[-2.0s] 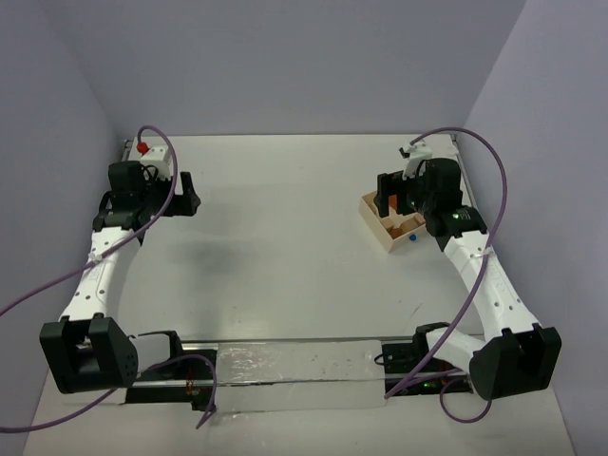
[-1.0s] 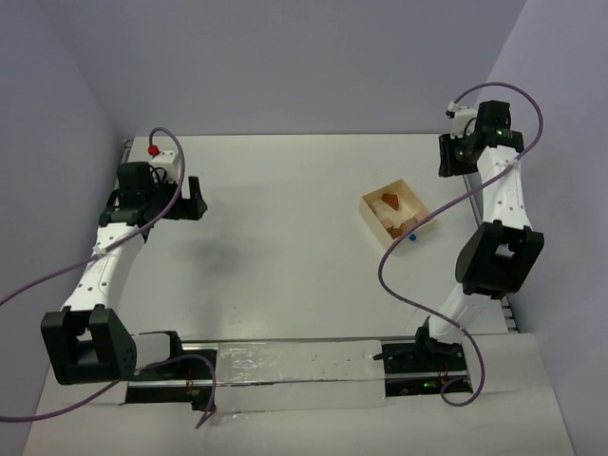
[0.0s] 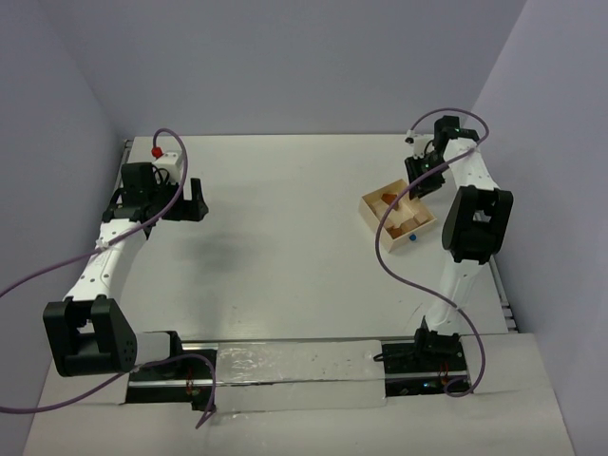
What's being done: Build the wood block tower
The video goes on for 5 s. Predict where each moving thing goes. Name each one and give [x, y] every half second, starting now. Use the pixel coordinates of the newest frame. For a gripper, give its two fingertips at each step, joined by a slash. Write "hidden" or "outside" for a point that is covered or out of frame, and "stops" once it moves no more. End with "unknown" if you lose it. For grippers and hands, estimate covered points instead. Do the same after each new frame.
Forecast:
open tan box with blue knob: [397, 215] [398, 215] [398, 212] [387, 200] [359, 168] [355, 180] [351, 192] [338, 201] [333, 191] [332, 190] [343, 181]
long reddish-brown block: [402, 229] [403, 229] [400, 226] [395, 225] hidden hidden hidden hidden hidden [340, 214] hidden
light wood rectangular block: [410, 225] [411, 225] [409, 221] [395, 214] [362, 192] [360, 204] [358, 217] [351, 226] [348, 210] hidden hidden
reddish-brown triangular block: [390, 200] [390, 200] [393, 198] [385, 185] [358, 152] [354, 178] [350, 205] [342, 222] [336, 215] hidden [317, 253]
small light wood cube: [421, 218] [423, 217] [424, 216] [410, 209] [373, 187] [368, 198] [363, 209] [353, 215] [349, 202] hidden [273, 275]
small light wood cube: [387, 224] [388, 224] [387, 220] [375, 211] [348, 180] hidden hidden hidden hidden hidden [294, 228]
small light wood cube: [373, 209] [373, 209] [374, 204] [363, 193] [338, 157] hidden hidden hidden hidden hidden hidden
robot's right gripper: [411, 198]/[418, 197] [413, 201]/[421, 199] [415, 208]/[415, 208] [412, 189]/[412, 189] [381, 166]/[381, 166] [379, 178]/[379, 178] [359, 183]/[359, 183] [339, 181]/[339, 181] [333, 171]/[333, 171] [332, 169]/[332, 169] [342, 161]/[342, 161]

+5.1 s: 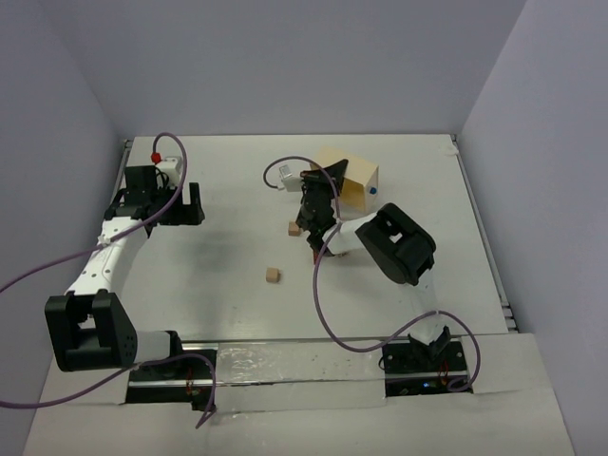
open tan box with blue knob: [345, 180] [363, 171] [333, 193] [388, 181] [440, 201] [456, 203] stops
robot's left gripper: [174, 215]/[203, 215] [174, 209]/[204, 210] [176, 209]/[205, 210] [177, 209]/[206, 211] [180, 214]/[208, 215] [181, 215]/[209, 216] [181, 215]/[209, 216] [181, 213]/[209, 214] [200, 207]/[227, 214] [205, 207]/[232, 216] [207, 208]/[233, 217]
robot's right gripper: [344, 159]/[344, 159] [368, 156]/[368, 156] [360, 174]/[360, 174] [415, 172]/[415, 172] [472, 199]/[472, 199] [479, 204]/[481, 203] [473, 205]/[487, 203] [474, 160]/[497, 153] [356, 187]/[368, 169] [354, 220]/[349, 201] [331, 230]/[318, 210]

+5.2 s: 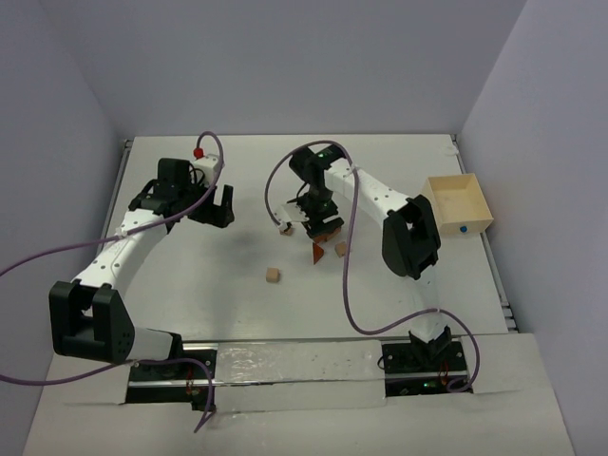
long reddish-brown block: [326, 231] [326, 231] [326, 231] [325, 230] [325, 230] [325, 223] [333, 196] [334, 186] [309, 210] [302, 234] [319, 224]
small light wood cube: [286, 228] [286, 228] [286, 228] [286, 228] [286, 228] [286, 228] [286, 228] [286, 228] [286, 228] [279, 245] [276, 250]
small light wood cube: hidden hidden hidden hidden [306, 207] [306, 207] hidden [306, 207] [303, 220] [294, 249] [292, 257]
robot's left gripper: [207, 209]/[233, 217] [207, 212]/[234, 220] [207, 212]/[234, 221] [207, 213]/[233, 221] [206, 213]/[232, 221] [205, 214]/[232, 221] [204, 212]/[230, 218] [200, 212]/[226, 217] [197, 211]/[224, 216] stops
robot's right gripper: [330, 233]/[317, 215] [331, 239]/[318, 223] [330, 237]/[318, 220] [332, 239]/[321, 223] [331, 234]/[324, 224] [330, 231]/[325, 225] [337, 180]/[335, 171] [335, 194]/[336, 186] [312, 214]/[312, 206] [301, 249]/[301, 240] [338, 182]/[341, 174]

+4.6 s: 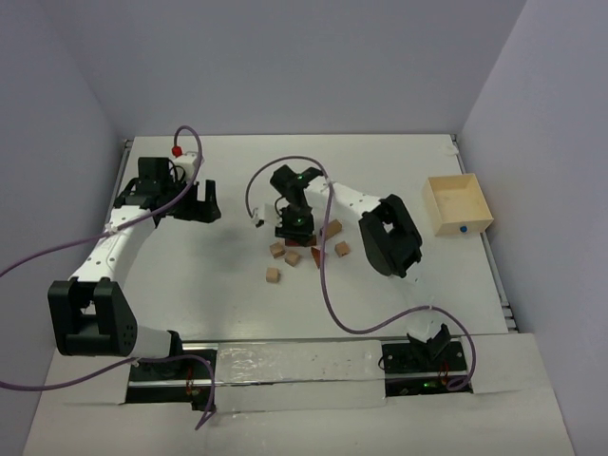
long reddish-brown block: [300, 240] [326, 219] [336, 208] [326, 210] [316, 213] [311, 215] [311, 217] [312, 219] [312, 219] [312, 219] hidden
light wood rectangular block: [331, 229] [331, 229] [328, 234] [320, 246] [313, 259] [309, 265] stops
reddish-brown triangular block: [317, 256] [317, 256] [316, 259] [312, 266] [308, 272] stops
robot's right gripper: [303, 244]/[303, 236] [341, 186]/[343, 178] [343, 221]/[344, 213] [319, 256]/[321, 248] [308, 223]/[316, 219] [308, 218]/[317, 218] [307, 217]/[316, 217] [307, 221]/[316, 221] [302, 222]/[321, 222] [303, 196]/[324, 193] [331, 223]/[338, 216]

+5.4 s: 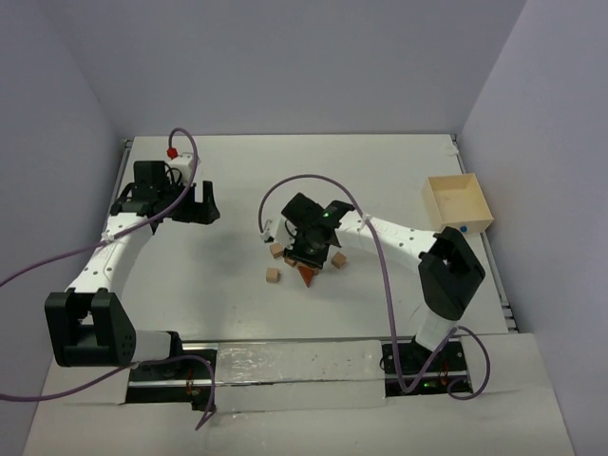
light wood rectangular block: [309, 265] hidden hidden hidden hidden hidden hidden hidden [299, 251] [311, 215] [316, 203]
small light wood cube: [292, 257] hidden hidden hidden [286, 258] hidden hidden hidden [279, 252] stops
robot's right gripper: [311, 266]/[314, 257] [322, 284]/[324, 265] [315, 278]/[319, 263] [307, 268]/[311, 253] [301, 265]/[303, 248] [303, 269]/[303, 254] [295, 265]/[294, 255] [296, 266]/[295, 257] [302, 249]/[306, 241] [318, 204]/[328, 204] [312, 203]/[322, 203]

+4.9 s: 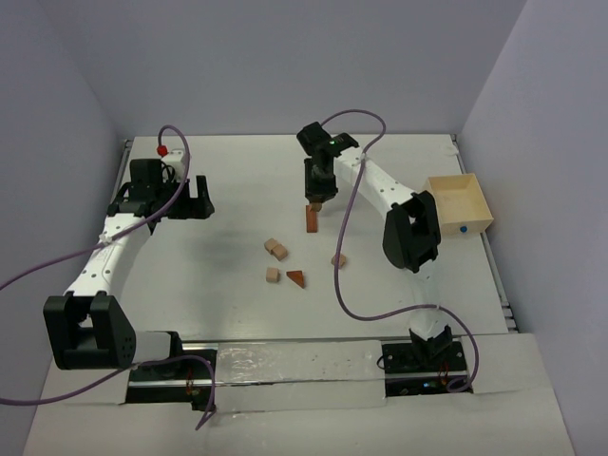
light wood rectangular block: [316, 200] [313, 211] stops
robot's right gripper: [311, 201]/[321, 201] [309, 212]/[319, 211] [309, 216]/[319, 215] [309, 216]/[319, 215] [309, 216]/[318, 216] [307, 217]/[317, 216] [307, 216]/[316, 216] [305, 217]/[315, 217] [309, 215]/[319, 215] stops

